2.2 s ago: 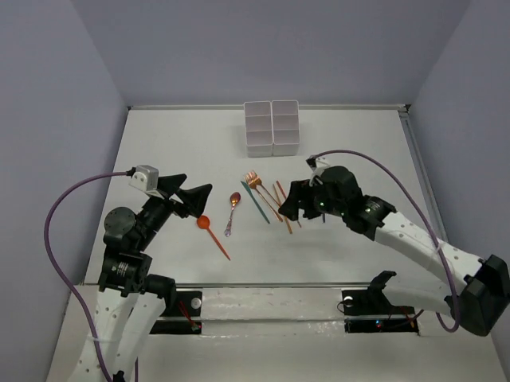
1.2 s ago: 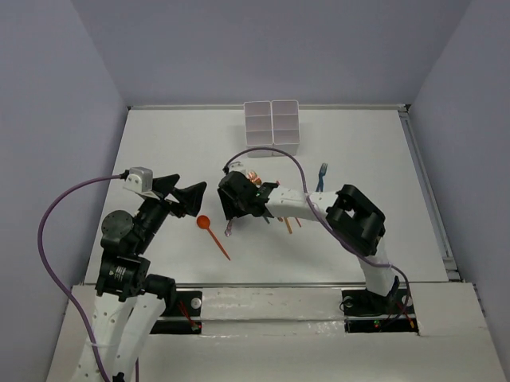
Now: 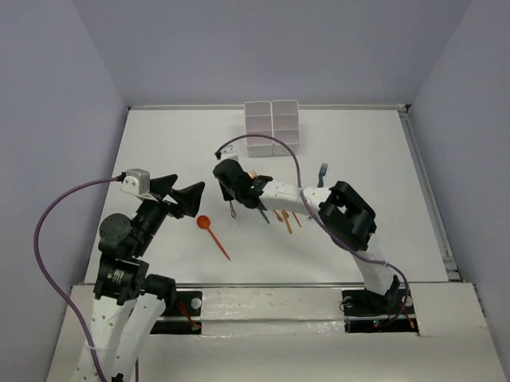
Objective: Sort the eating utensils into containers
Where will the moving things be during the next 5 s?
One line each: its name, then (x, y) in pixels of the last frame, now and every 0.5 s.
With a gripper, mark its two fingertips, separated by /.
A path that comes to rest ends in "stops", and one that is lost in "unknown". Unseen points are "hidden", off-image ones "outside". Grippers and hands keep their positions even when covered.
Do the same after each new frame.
iridescent metal spoon: (229, 196) (250, 106) (261, 88) (263, 91) hidden (249, 112) (249, 112) (249, 112) (249, 112) hidden hidden
orange plastic spoon: (213, 236) (213, 236) (213, 236) (213, 236) (213, 236) (213, 236) (216, 229) (223, 209) (230, 190) (245, 135) (252, 107)
left gripper: (177, 175)/(205, 183) (175, 175)/(203, 182) (173, 173)/(201, 179) (172, 173)/(200, 177) (169, 173)/(197, 177) (157, 177)/(183, 175) (147, 181)/(169, 173) (147, 181)/(170, 173) (147, 181)/(170, 173) (156, 176)/(180, 173) (167, 172)/(190, 172)
right gripper: (226, 199)/(232, 198) (249, 102)/(254, 102) (259, 84)/(264, 85) (257, 91)/(265, 91) (251, 103)/(265, 101) (231, 147)/(246, 151) (209, 194)/(220, 211) (216, 184)/(224, 196) (222, 173)/(228, 181) (241, 126)/(246, 129) (249, 99)/(254, 101)

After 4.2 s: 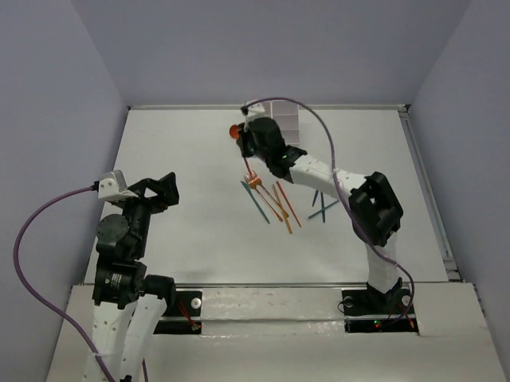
orange plastic spoon: (241, 150) (248, 122) (255, 94) (257, 99) (266, 113) stops
blue plastic fork: (320, 185) (320, 185) (320, 185) (320, 185) (320, 185) (320, 185) (320, 185) (319, 185) (318, 182) (315, 168) (305, 123)
left gripper: (150, 178)/(174, 173) (161, 174)/(185, 172) (172, 170)/(196, 172) (176, 168)/(200, 172) (173, 168)/(199, 171) (170, 169)/(199, 172) (171, 169)/(200, 174) (172, 169)/(202, 174) (172, 170)/(202, 174) (174, 170)/(203, 174) (177, 169)/(203, 173)
right gripper: (237, 140)/(242, 143) (245, 114)/(250, 116) (252, 87)/(257, 88) (251, 92)/(262, 91) (259, 91)/(275, 88) (293, 138)/(304, 140) (314, 174)/(323, 177) (316, 183)/(324, 185) (315, 179)/(321, 180) (313, 164)/(318, 165) (303, 119)/(308, 120)

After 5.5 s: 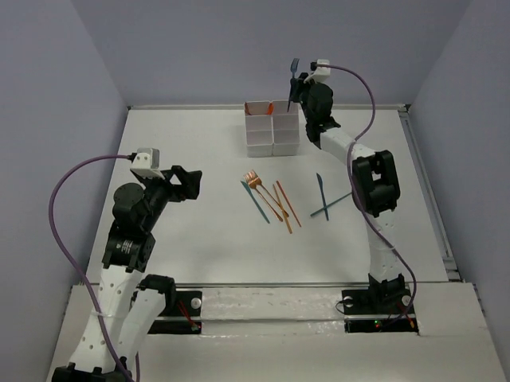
blue plastic fork: (292, 85) (289, 84) hidden hidden (295, 107) stops
gold metal fork: (269, 194) (269, 194) (269, 194) (269, 194) (269, 194) (269, 194) (269, 194) (272, 193) (265, 174) (259, 145) (284, 100)
right gripper: (291, 81)/(296, 83) (288, 80)/(292, 82) (283, 96)/(292, 94) (285, 97)/(298, 90) (270, 159)/(281, 162) (262, 178)/(271, 185) (257, 181)/(266, 189) (262, 182)/(268, 186) (259, 163)/(264, 166) (256, 135)/(261, 137) (283, 90)/(288, 92)

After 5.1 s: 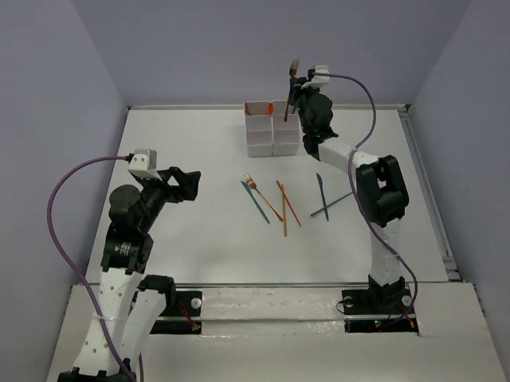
gold metal fork: (291, 90) (292, 77) (292, 91) hidden (292, 105) (292, 105) (292, 105) (292, 105) (292, 105) hidden hidden
copper metal fork: (263, 197) (263, 197) (263, 197) (263, 197) (263, 197) (263, 197) (263, 197) (264, 196) (251, 167) (273, 103) (283, 77)
right gripper: (290, 80)/(295, 82) (292, 69)/(296, 71) (290, 84)/(296, 84) (282, 106)/(292, 107) (261, 165)/(271, 171) (257, 193)/(266, 202) (255, 191)/(262, 195) (257, 193)/(262, 191) (245, 158)/(249, 159) (270, 95)/(275, 96) (280, 71)/(285, 72)

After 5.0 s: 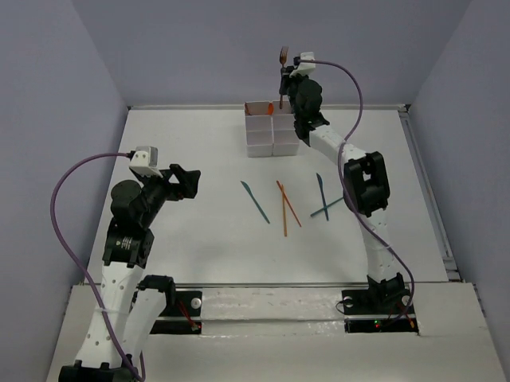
copper metal fork: (283, 77) (280, 82) (276, 109) stops
teal plastic knife: (255, 202) (255, 202) (255, 202) (255, 202) (255, 202) (255, 202) (257, 202) (255, 178) (253, 124) (254, 119) (256, 130)
right gripper: (280, 71)/(285, 72) (278, 72)/(284, 72) (279, 81)/(290, 78) (256, 139)/(267, 147) (250, 188)/(260, 200) (250, 199)/(257, 203) (253, 202)/(259, 202) (252, 178)/(257, 179) (251, 125)/(256, 125) (251, 119)/(258, 118) (250, 124)/(261, 122)

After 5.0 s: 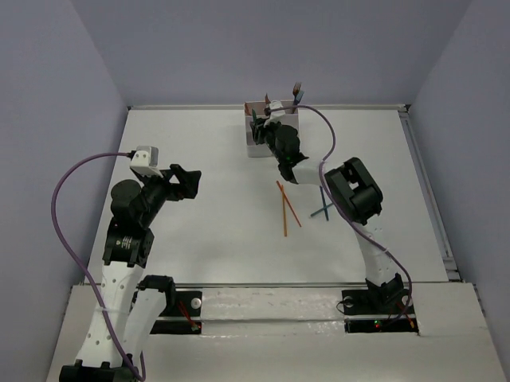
teal plastic knife: (256, 130) (254, 128) (249, 135) (247, 138) (246, 143) stops
teal chopstick: (332, 204) (332, 204) (332, 204) (332, 204) (333, 206) (333, 205) (321, 151) (300, 100) (289, 100) (292, 112) (293, 119)
left gripper: (177, 164)/(201, 171) (175, 167)/(200, 172) (175, 171)/(203, 177) (181, 174)/(209, 182) (181, 175)/(209, 183) (180, 174)/(208, 181) (181, 173)/(208, 179) (180, 171)/(205, 176) (180, 169)/(205, 175) (179, 170)/(204, 175) (175, 172)/(203, 177)
right gripper: (250, 124)/(261, 122) (269, 123)/(281, 118) (309, 193)/(320, 197) (331, 193)/(343, 199) (335, 194)/(345, 199) (335, 186)/(341, 189) (326, 133)/(330, 137) (303, 83)/(307, 85) (292, 84)/(296, 86) (283, 94)/(292, 90) (282, 164)/(290, 173)

